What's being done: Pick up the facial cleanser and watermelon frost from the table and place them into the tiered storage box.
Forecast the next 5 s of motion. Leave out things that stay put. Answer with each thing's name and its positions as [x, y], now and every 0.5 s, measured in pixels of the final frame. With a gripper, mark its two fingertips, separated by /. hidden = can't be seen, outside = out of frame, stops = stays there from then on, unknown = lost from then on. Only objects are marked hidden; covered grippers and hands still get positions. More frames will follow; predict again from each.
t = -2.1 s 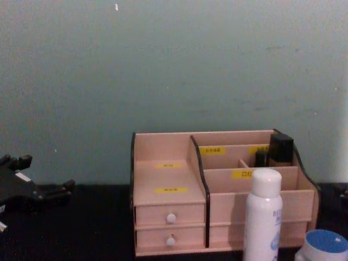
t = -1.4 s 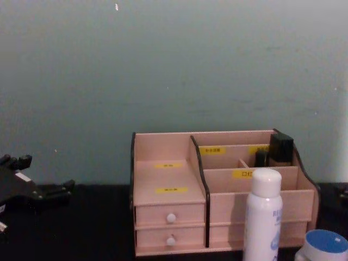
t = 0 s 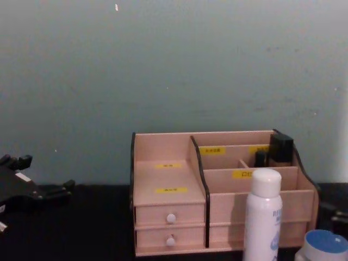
white spray bottle: [263, 221] [263, 221] [263, 221] [263, 221] [263, 221] [263, 221] [264, 221] [264, 220] [264, 220] [261, 201] [258, 164]
robot's right gripper: [326, 208]/outside [282, 212]/[319, 185] [260, 221]/[297, 196] [248, 221]/[284, 198] [244, 220]/[280, 198] [242, 224]/[278, 202] [243, 224]/[278, 202] [248, 219]/[272, 205] [249, 218]/[271, 205] [244, 207]/[265, 193] [244, 142]/[265, 133]

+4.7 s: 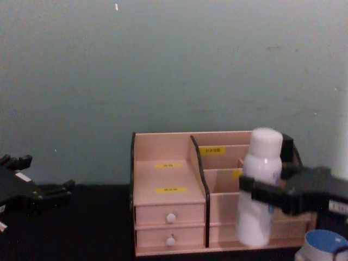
white spray bottle: [260, 188] [256, 148] [251, 116] [242, 116] [232, 116] [230, 124] [230, 133] [229, 143] [228, 147] [228, 149] [227, 152]
robot's right gripper: [245, 184]/[266, 171] [243, 126]/[265, 117] [238, 109]/[260, 101] [228, 108]/[249, 101] [219, 110]/[239, 103] [218, 115]/[238, 109] [217, 126]/[237, 119] [216, 138]/[236, 131] [217, 144]/[236, 138] [217, 145]/[237, 139] [213, 146]/[242, 137]

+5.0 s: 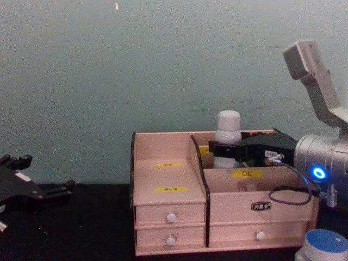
robot's right gripper: [213, 146]/[242, 137] [212, 146]/[244, 136] [225, 130]/[258, 118] [274, 149]/[307, 133] [316, 200]/[347, 179] [326, 238]/outside [323, 250]/outside [318, 252]/outside [314, 253]/[347, 235] [315, 256]/[347, 237] [314, 256]/[347, 237]

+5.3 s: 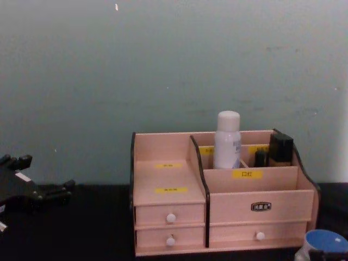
clear cream jar with blue lid: [322, 257] [322, 257] [323, 256] [323, 256] [324, 256] [309, 246] [265, 218] [220, 186] [201, 177] [182, 169] [176, 166]
robot's right gripper: [315, 257]/[347, 238] [315, 257]/[347, 238] [316, 256]/[347, 238] [319, 253]/[342, 240] [319, 253]/[342, 240] [308, 243]/[330, 228] [259, 211]/[279, 195] [212, 175]/[234, 160] [188, 161]/[210, 148] [175, 159]/[197, 147] [168, 159]/[190, 147]

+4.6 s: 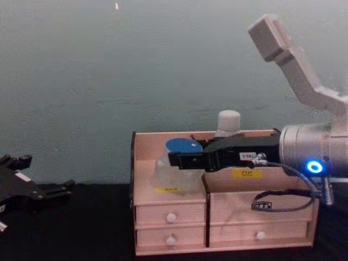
clear cream jar with blue lid: [178, 167] [175, 166] [172, 165] [171, 165] [171, 167] stops
robot's right gripper: [173, 158]/[196, 146] [167, 158]/[189, 147] [166, 158]/[188, 148] [164, 158]/[186, 149] [164, 159]/[186, 150] [160, 161]/[191, 148] [160, 157]/[192, 145] [186, 126]/[218, 111] [314, 155]/outside outside outside

